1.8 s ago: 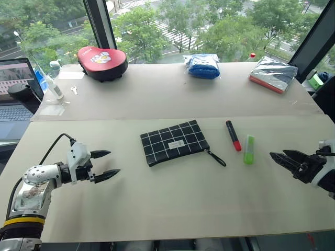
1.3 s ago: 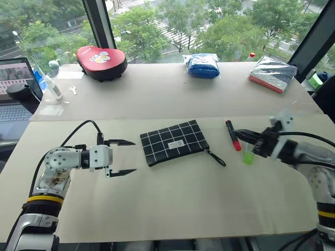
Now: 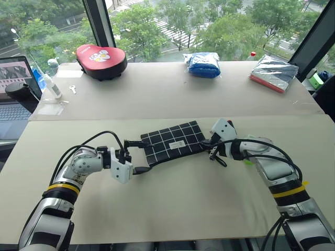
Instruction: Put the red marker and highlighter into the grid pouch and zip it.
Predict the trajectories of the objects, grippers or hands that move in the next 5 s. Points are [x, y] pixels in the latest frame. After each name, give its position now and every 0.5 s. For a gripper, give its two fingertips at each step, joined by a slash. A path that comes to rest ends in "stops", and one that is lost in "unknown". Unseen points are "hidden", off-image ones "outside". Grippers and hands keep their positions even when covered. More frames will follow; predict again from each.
black grid pouch: [174, 143] [175, 142] [176, 140] [177, 137] [176, 131] [176, 125] [174, 123] [174, 122] [176, 122] [178, 122] [179, 121]
left gripper: [153, 145]/[152, 168] [161, 141]/[160, 163] [163, 146]/[163, 157] [166, 149]/[166, 151] [166, 142]/[167, 144] [167, 135]/[168, 137] [165, 133]/[166, 135] [164, 132]/[166, 134] [167, 131]/[168, 133] [169, 131]/[170, 133] [170, 132]/[171, 134]
right gripper: [200, 142]/[199, 144] [199, 143]/[198, 145] [199, 143]/[199, 145] [201, 142]/[200, 144] [208, 133]/[200, 139] [215, 124]/[200, 134] [204, 126]/[199, 131] [192, 128]/[191, 130] [174, 133]/[172, 135] [193, 132]/[188, 137] [240, 127]/[228, 135]

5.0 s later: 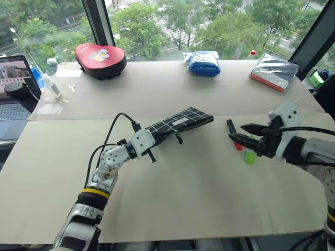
black grid pouch: [179, 121] [180, 123] [182, 124] [183, 124] [185, 126] [186, 126] [187, 127] [190, 126] [191, 124] [194, 134] [199, 136]
red and black marker: [233, 136] [233, 136] [233, 136] [233, 136] hidden hidden [194, 125] hidden [194, 125] stops
green highlighter: [249, 150] [249, 150] [249, 150] [249, 150] [247, 147] [248, 139] [244, 124] [237, 113] [240, 113] [237, 135] [241, 149]
left gripper: [170, 132]/[171, 134] [171, 134]/[172, 136] [173, 136]/[174, 138] [175, 138]/[176, 140] [174, 135]/[175, 137] [172, 132]/[173, 134] [171, 131]/[172, 133] [171, 131]/[172, 133] [170, 129]/[172, 131] [175, 136]/[176, 138] [179, 138]/[180, 140]
right gripper: [240, 127]/[228, 135] [250, 133]/[236, 142] [251, 139]/[239, 149] [250, 146]/[240, 156] [251, 147]/[243, 157] [253, 142]/[246, 151] [253, 129]/[246, 138] [254, 119]/[245, 128] [259, 117]/[252, 128] [255, 133]/[251, 146] [259, 144]/[257, 156]

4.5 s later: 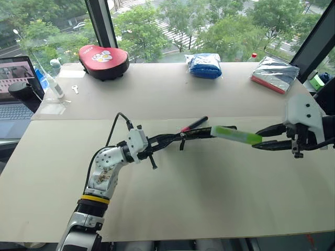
black grid pouch: [194, 134] [199, 136] [197, 145] [197, 145] [196, 145] [192, 142] [195, 142] [199, 144] [200, 141] [200, 140] [200, 138]
green highlighter: [237, 135] [241, 149] [241, 146] [236, 151] [227, 153] [211, 153] [206, 155] [217, 154] [221, 145] [215, 143] [210, 139]
left gripper: [175, 136]/[176, 138] [179, 138]/[180, 140] [179, 144]/[180, 146] [179, 145]/[180, 147] [180, 145]/[180, 148] [180, 144]/[181, 146] [180, 143]/[181, 145] [181, 143]/[182, 145] stops
right gripper: [255, 133]/[251, 146] [259, 144]/[257, 156] [260, 142]/[258, 155] [254, 147]/[252, 159] [244, 148]/[242, 160] [227, 148]/[226, 159] [222, 152]/[220, 164] [234, 153]/[232, 165] [238, 144]/[235, 155] [231, 138]/[229, 150] [220, 129]/[221, 150]

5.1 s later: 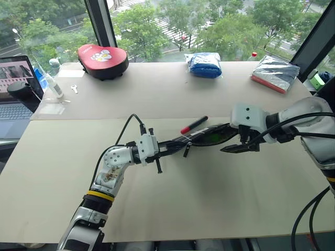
black grid pouch: [200, 137] [199, 140] [177, 120] [140, 124] [131, 125] [137, 126] [147, 128] [166, 134] [176, 135] [175, 132] [174, 129]
red and black marker: [194, 125] [194, 125] [191, 124] [189, 127] [191, 131] [195, 135] [205, 142] [213, 136] [212, 133] hidden hidden
green highlighter: [209, 139] [211, 141] [188, 121] [152, 123] [143, 124] [149, 125] [158, 127] hidden hidden hidden hidden
left gripper: [184, 143]/[184, 145] [179, 136]/[180, 139] [153, 120]/[155, 122] [121, 127]/[123, 129] [113, 129]/[115, 132] [119, 129]/[121, 132] [129, 132]/[130, 135] [149, 138]/[150, 140] [159, 138]/[160, 140] [162, 138]/[163, 140] [164, 137]/[165, 139]
right gripper: [218, 127]/[220, 150] [247, 96]/[241, 117] [227, 96]/[218, 112] [192, 110]/[189, 125] [185, 121]/[185, 136] [190, 128]/[190, 142] [205, 137]/[203, 146] [212, 132]/[210, 139] [205, 130]/[204, 136] [186, 129]/[186, 136] [171, 126]/[171, 138]

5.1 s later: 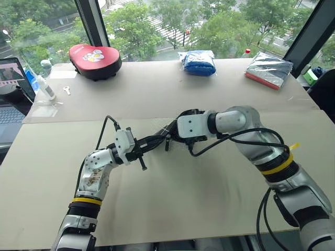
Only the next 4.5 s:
black grid pouch: [174, 129] [182, 136] [182, 138] [183, 134] [184, 134] [187, 137] [191, 138] [194, 138] [197, 146] [196, 149]
left gripper: [164, 137]/[165, 139] [164, 138]/[165, 140] [165, 139]/[166, 141] [167, 137]/[168, 139] [168, 137]/[169, 139] [169, 137]/[170, 139] [171, 139]/[172, 141] [176, 141]/[177, 144] [183, 143]/[184, 154] [148, 141]/[155, 151]
right gripper: [173, 123]/[173, 139] [212, 124]/[209, 145] [186, 152]/[176, 163] [171, 142]/[165, 149] [177, 143]/[176, 145] [204, 145]/[202, 147] [237, 149]/[233, 152] [253, 152]/[245, 158] [263, 154]/[252, 161] [264, 150]/[253, 156]

